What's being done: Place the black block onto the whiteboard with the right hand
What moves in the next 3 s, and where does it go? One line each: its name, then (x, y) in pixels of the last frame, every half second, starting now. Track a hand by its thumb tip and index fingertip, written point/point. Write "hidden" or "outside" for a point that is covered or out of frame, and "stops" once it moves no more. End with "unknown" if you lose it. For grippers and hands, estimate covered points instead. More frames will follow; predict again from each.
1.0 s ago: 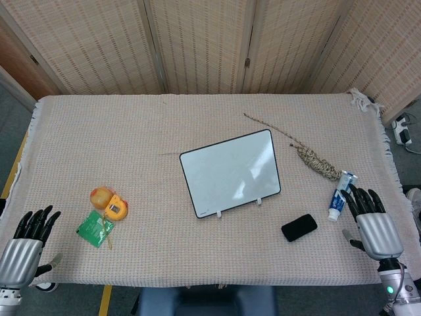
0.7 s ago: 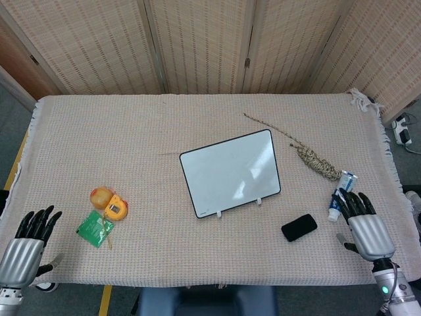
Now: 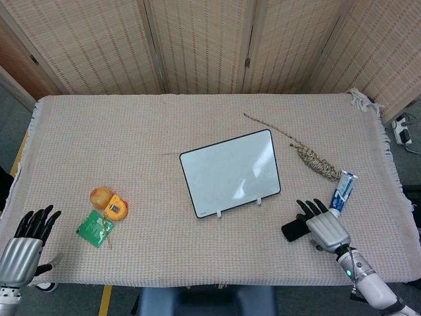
black block: (299, 228) (299, 228) (300, 228) (287, 208) (263, 179) (253, 168) (252, 167)
right robot hand: (311, 241)/(297, 216) (308, 236)/(295, 213) (307, 234)/(299, 213) (295, 214)/(287, 195) (271, 186)/(264, 168) (261, 178)/(251, 153) (305, 208)/(296, 173)

